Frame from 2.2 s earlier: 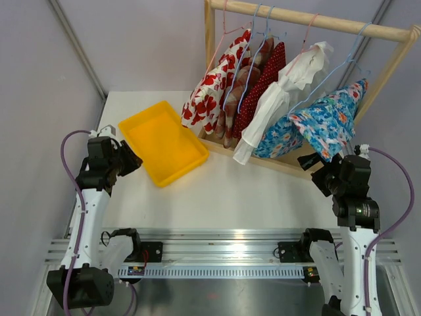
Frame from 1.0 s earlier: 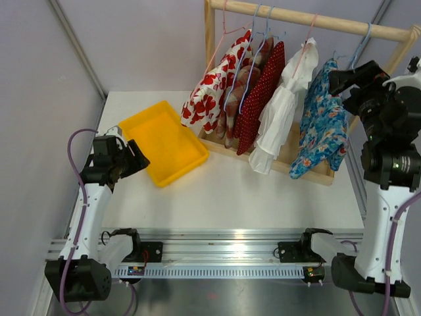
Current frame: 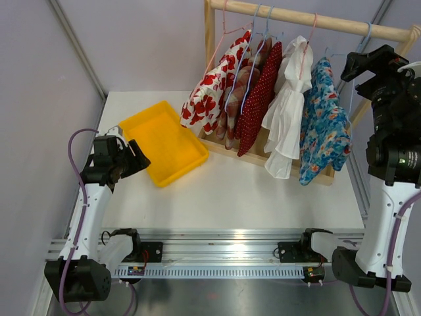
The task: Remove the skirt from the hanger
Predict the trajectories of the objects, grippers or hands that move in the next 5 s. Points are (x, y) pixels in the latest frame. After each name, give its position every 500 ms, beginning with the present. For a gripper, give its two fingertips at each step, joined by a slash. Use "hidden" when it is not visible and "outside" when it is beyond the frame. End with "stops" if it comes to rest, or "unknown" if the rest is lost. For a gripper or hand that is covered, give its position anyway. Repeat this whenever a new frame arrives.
blue floral skirt: (322, 124) (325, 105) (327, 98) (326, 110) (317, 128) (302, 146) (261, 184) (201, 183) (163, 135) stops
white ruffled skirt: (288, 108) (288, 105) (285, 105) (285, 102) (289, 99) (288, 100) (286, 103) stops
blue wire hanger: (346, 80) (347, 72) (355, 68) (358, 76) (352, 100) (349, 105) (345, 100) (340, 99) (337, 103) (337, 88) (338, 60)
robot's left gripper: (137, 167)/(149, 161) (137, 167)/(150, 162) (131, 162)/(146, 155) (181, 81)/(205, 90) (277, 156)/(291, 180) (279, 184)/(279, 184) (212, 220)/(212, 221) (170, 142)/(171, 142) (142, 73)/(143, 73) (144, 150)/(167, 146) (138, 170)/(162, 166)
robot's right gripper: (351, 54)/(379, 69) (333, 68)/(353, 79) (344, 70)/(344, 70) (347, 81)/(347, 81) (335, 110)/(335, 110) (336, 114)/(336, 114) (341, 97)/(341, 97) (334, 97)/(334, 97) (330, 103)/(330, 103) (328, 93)/(328, 93) (331, 59)/(331, 59)

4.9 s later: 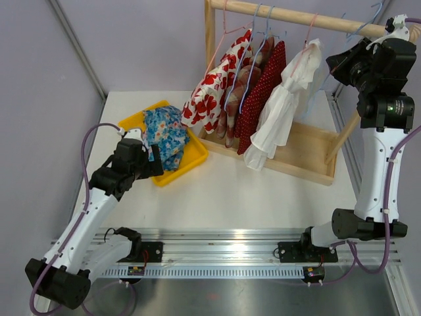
white ruffled skirt: (284, 104) (285, 105) (285, 106) (284, 107) (284, 108) (285, 106) (290, 108) (294, 118) (295, 127) (294, 133) (294, 133)
blue wire hanger: (338, 61) (345, 68) (351, 78) (340, 74) (343, 77) (348, 77) (352, 75) stops
pink wire hanger: (301, 59) (301, 58) (303, 59) (303, 59) (302, 60) (303, 59) (307, 66) (312, 80) (313, 90) (313, 96) (311, 98)
robot's left gripper: (136, 169)/(160, 166) (139, 170)/(163, 167) (140, 170)/(164, 168) (140, 170)/(164, 168) (142, 170)/(166, 169) (143, 170)/(166, 169) (150, 157)/(175, 158) (248, 122)/(274, 138) (288, 138)/(308, 154) (303, 156)/(303, 156) (274, 209)/(274, 209)
robot's right gripper: (330, 60)/(330, 60) (333, 74)/(333, 74) (326, 73)/(349, 86) (305, 51)/(324, 59) (293, 57)/(313, 65) (294, 65)/(297, 66) (299, 63)/(299, 63) (304, 82)/(304, 82) (308, 92)/(308, 92) (307, 96)/(307, 96) (308, 91)/(308, 91)

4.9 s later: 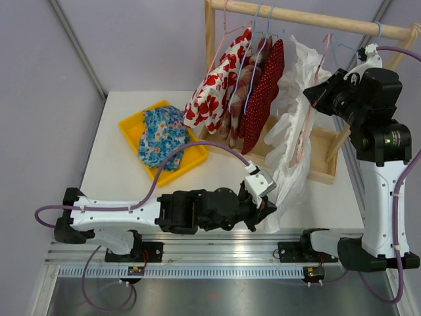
white ruffled skirt: (294, 134) (295, 126) (286, 151) (278, 162) (246, 171) (204, 170) (168, 153) (155, 121) (147, 140) (141, 140) (141, 140)
pink wire hanger: (310, 97) (312, 105) (318, 144) (321, 113) (314, 70) (314, 70) (319, 71) (325, 70) (325, 74) stops
robot's left gripper: (277, 208)/(277, 208) (282, 194)/(282, 194) (268, 143)/(268, 143) (248, 189)/(248, 189) (198, 169)/(198, 169) (164, 115)/(164, 115) (134, 66)/(134, 66) (99, 40)/(129, 34) (146, 104)/(173, 103) (158, 145)/(183, 146) (159, 147)/(183, 148)
robot's right gripper: (308, 91)/(308, 91) (307, 99)/(307, 99) (313, 140)/(313, 140) (315, 105)/(315, 105) (314, 52)/(314, 52) (312, 68)/(312, 68) (300, 68)/(319, 84) (295, 101)/(313, 111) (267, 65)/(283, 68) (253, 72)/(267, 78) (249, 72)/(256, 74)

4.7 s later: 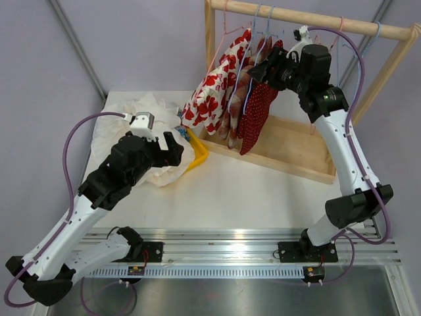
dark red polka-dot skirt: (259, 99) (262, 99) (274, 99) (293, 105) (298, 114) (297, 119) (265, 169) (220, 189) (178, 140) (169, 128) (172, 129)
red and beige plaid skirt: (243, 92) (244, 91) (247, 89) (252, 88) (251, 88) (251, 88) (250, 91) (250, 93) (250, 92) stops
blue wire hanger: (261, 62) (264, 61) (280, 62) (308, 70) (316, 81) (315, 83) (315, 78) (309, 73) (295, 69) (295, 62) (299, 64)
robot's left gripper: (158, 146)/(182, 147) (161, 149)/(185, 150) (185, 134)/(210, 140) (250, 131)/(273, 147) (266, 139)/(284, 154) (277, 153)/(277, 153) (240, 214)/(240, 214) (217, 171)/(217, 171) (145, 67)/(145, 67) (141, 104)/(165, 101) (122, 150)/(148, 146)
robot's right gripper: (249, 72)/(261, 76) (250, 73)/(251, 73) (266, 76)/(266, 76) (292, 87)/(292, 87) (300, 99)/(300, 99) (299, 100)/(299, 100) (300, 82)/(300, 82) (290, 98)/(290, 98) (282, 86)/(282, 86) (281, 70)/(281, 70) (284, 77)/(284, 77)

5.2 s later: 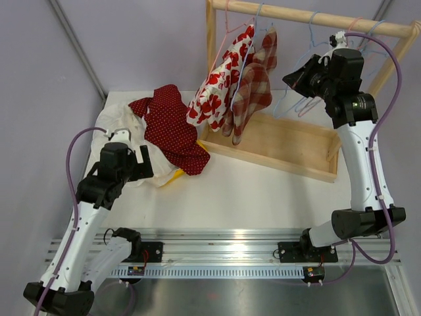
red and beige plaid skirt: (252, 87) (249, 95) (250, 92) (249, 94) (255, 94) (269, 103) (278, 108) (277, 113) (277, 115) (276, 113) (249, 144)
white skirt with red flowers: (218, 84) (213, 92) (217, 85) (215, 90) (216, 87) (221, 83) (221, 85) stops
blue wire hanger: (345, 71) (358, 76) stops
pink wire hanger: (332, 68) (326, 74) (338, 74) (342, 74) (343, 74) (341, 75) (341, 75) (341, 75) (336, 75) stops
blue wire hanger: (303, 70) (293, 65) (307, 71) (311, 71) (317, 71) (308, 71) stops
blue wire hanger: (251, 56) (249, 59) (250, 58) (250, 59) (255, 60) (275, 67) (283, 75) (285, 79) (285, 80) (287, 80) (291, 71)
robot's left gripper: (125, 169)/(150, 165) (125, 169)/(150, 166) (126, 170)/(151, 166) (127, 170)/(152, 166) (127, 169)/(152, 166) (196, 120)/(222, 132) (252, 144)/(273, 163) (254, 145)/(275, 164) (245, 145)/(265, 164) (263, 149)/(264, 149) (235, 206)/(235, 206)
robot's right gripper: (286, 79)/(286, 79) (281, 59)/(301, 70) (240, 54)/(261, 60) (236, 63)/(250, 67) (243, 66)/(243, 66) (262, 73)/(262, 73) (271, 80)/(271, 80) (273, 86)/(273, 86) (273, 86)/(273, 86) (274, 86)/(274, 86) (279, 78)/(279, 78)

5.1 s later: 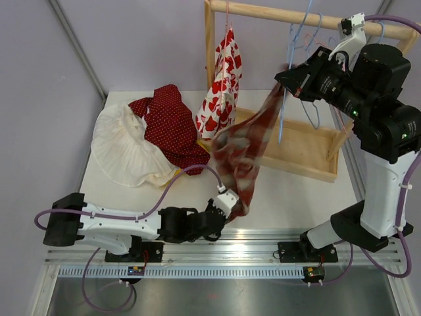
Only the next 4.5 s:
red and beige plaid skirt: (245, 149) (225, 176) (171, 131) (156, 117) (157, 129) (154, 127) stops
white skirt with red flowers: (220, 89) (222, 86) (221, 85) (225, 89) (220, 84) (223, 90) (222, 88) (224, 89) (234, 88) (239, 91)
blue wire hanger: (358, 74) (358, 74) (356, 73) (344, 74) (342, 74) (360, 69) (354, 70) (360, 75) (360, 76) (356, 75)
pink wire hanger: (335, 74) (341, 74) (342, 72) (333, 72) (326, 74) (341, 69) (338, 69) (343, 73) stops
blue wire hanger: (291, 70) (284, 57) (287, 57) (287, 66) (283, 65) (283, 66) (283, 65) (290, 66) stops
pink wire hanger: (226, 53) (226, 51) (224, 50) (226, 49) (222, 49) (225, 51) (225, 51) (229, 52) (241, 51) (250, 55)
robot's left gripper: (228, 216)/(228, 216) (202, 145)/(202, 145) (144, 64)/(145, 64) (129, 60)/(131, 60) (137, 88)/(161, 84) (170, 94)/(194, 94) (171, 118)/(195, 119) (186, 114)/(211, 119) (199, 107)/(223, 115) (228, 107)/(233, 110)
robot's right gripper: (279, 75)/(279, 75) (272, 65)/(272, 65) (271, 67)/(271, 67) (266, 72)/(280, 81) (273, 68)/(290, 76) (229, 55)/(247, 60) (223, 71)/(225, 71) (226, 67)/(226, 67) (237, 70)/(237, 70) (246, 78)/(246, 78)

